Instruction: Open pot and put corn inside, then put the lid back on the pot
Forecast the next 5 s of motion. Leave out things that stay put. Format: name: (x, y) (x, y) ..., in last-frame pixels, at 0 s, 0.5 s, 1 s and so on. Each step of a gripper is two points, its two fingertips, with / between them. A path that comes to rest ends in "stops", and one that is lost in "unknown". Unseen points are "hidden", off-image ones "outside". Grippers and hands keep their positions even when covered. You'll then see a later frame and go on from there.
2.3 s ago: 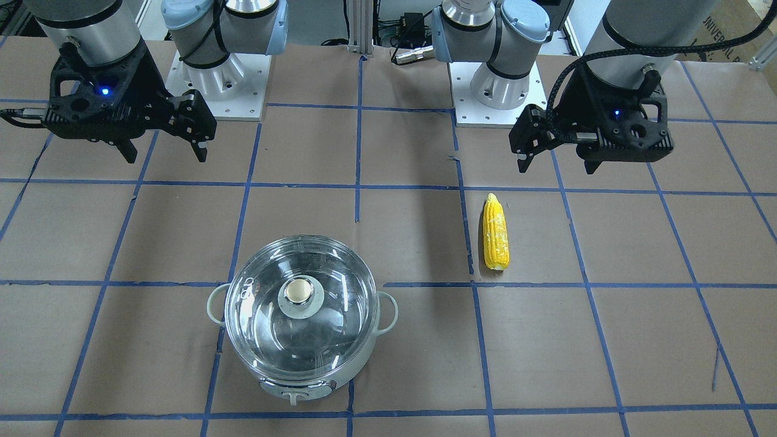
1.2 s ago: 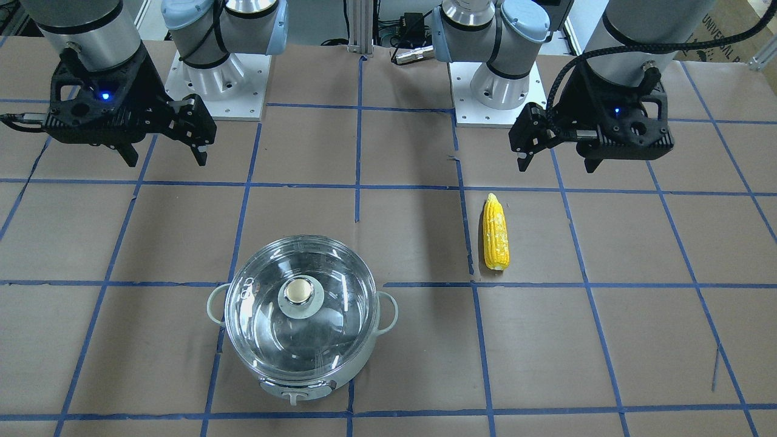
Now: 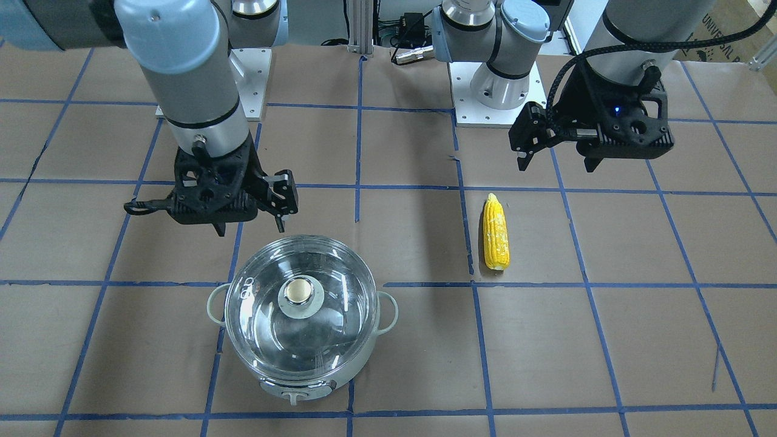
glass pot lid with knob: (300, 306) (300, 306) (300, 306) (300, 306) (300, 306) (300, 306) (300, 306) (300, 306) (279, 307) (234, 310) (189, 313)
robot's left gripper: (585, 169)/(524, 168) (585, 170)/(524, 168) (585, 170)/(524, 169) (585, 170)/(524, 169) (585, 170)/(524, 169) (585, 170)/(524, 169) (585, 170)/(524, 169) (586, 170)/(525, 169) (587, 170)/(526, 168) (582, 179)/(522, 177) (561, 230)/(510, 227)
robot's right gripper: (277, 231)/(222, 234) (301, 283)/(247, 288) (320, 306)/(266, 313) (325, 300)/(274, 307) (323, 294)/(275, 302) (320, 293)/(277, 300) (317, 290)/(278, 297) (313, 292)/(283, 298) (309, 294)/(279, 300) (275, 297)/(241, 302) (207, 300)/(168, 304)

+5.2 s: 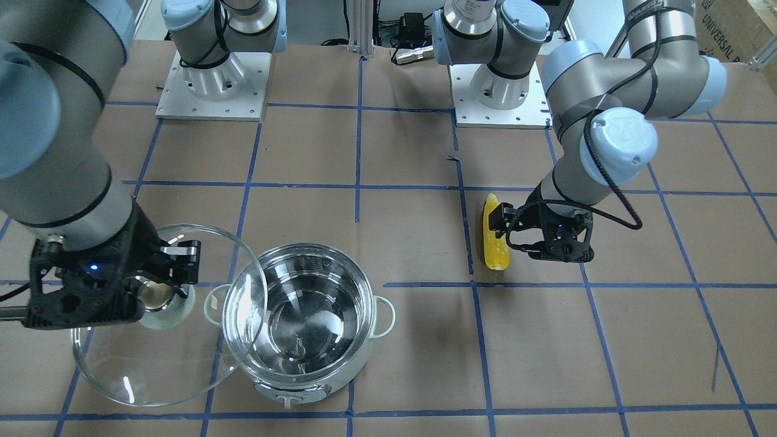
glass pot lid with knob: (169, 314) (139, 302) (109, 290) (92, 283) (94, 283) (95, 283) (95, 282) (96, 282) (105, 281) (127, 284) (180, 298)
yellow corn cob: (495, 233) (496, 231) (497, 229) (484, 232) (450, 243) (412, 261) (365, 291) (321, 319) (322, 324) stops
robot's left gripper: (543, 244)/(497, 241) (517, 250)/(477, 247) (509, 258)/(473, 256) (499, 254)/(486, 253) (471, 261)/(462, 261) (409, 293)/(399, 293) (341, 322)/(329, 322) (332, 345)/(311, 345) (349, 352)/(294, 352) (369, 332)/(308, 333) (468, 297)/(408, 293)
robot's right gripper: (175, 292)/(135, 295) (115, 267)/(73, 268) (102, 263)/(59, 263) (101, 263)/(59, 263) (103, 262)/(60, 263) (105, 262)/(63, 263) (106, 262)/(63, 262) (106, 262)/(64, 262) (109, 261)/(66, 262) (141, 262)/(99, 263) (210, 282)/(171, 282)

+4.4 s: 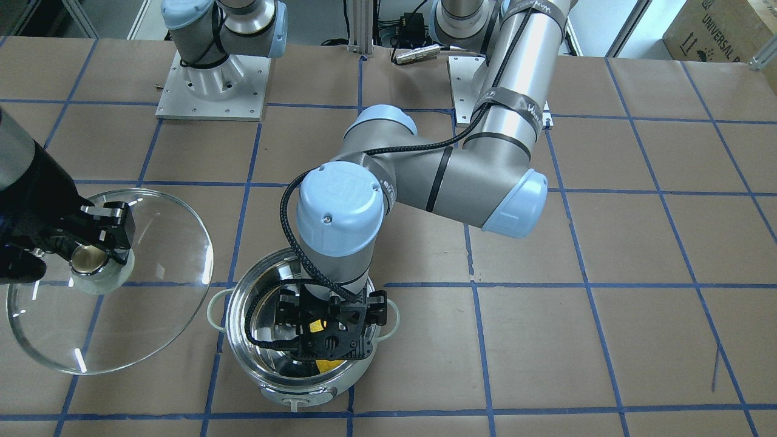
glass pot lid with knob: (110, 280) (164, 294) (218, 308) (265, 315) (288, 316) (292, 314) (297, 312) stops
robot's left gripper: (357, 340)/(297, 340) (434, 316)/(373, 315) (532, 214)/(473, 208) (562, 181)/(504, 178) (567, 179)/(506, 176) (571, 172)/(510, 168) (584, 168)/(523, 165) stops
robot's right gripper: (123, 261)/(81, 261) (190, 275)/(150, 276) (257, 296)/(220, 297) (293, 300)/(259, 303) (300, 301)/(268, 304) (311, 296)/(279, 300) (311, 296)/(280, 299) (312, 298)/(281, 302) (313, 303)/(282, 307) (318, 302)/(276, 307) (319, 299)/(259, 306)

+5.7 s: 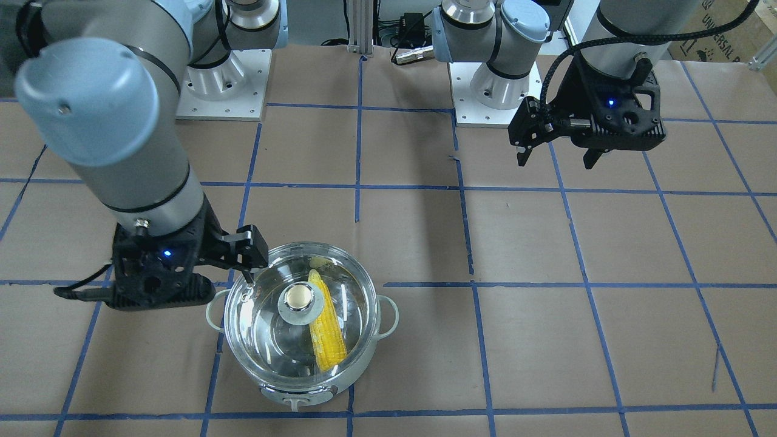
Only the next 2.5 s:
robot's right gripper: (242, 276)/(171, 282) (213, 219)/(142, 224) (207, 175)/(140, 178) (209, 168)/(143, 170) stops

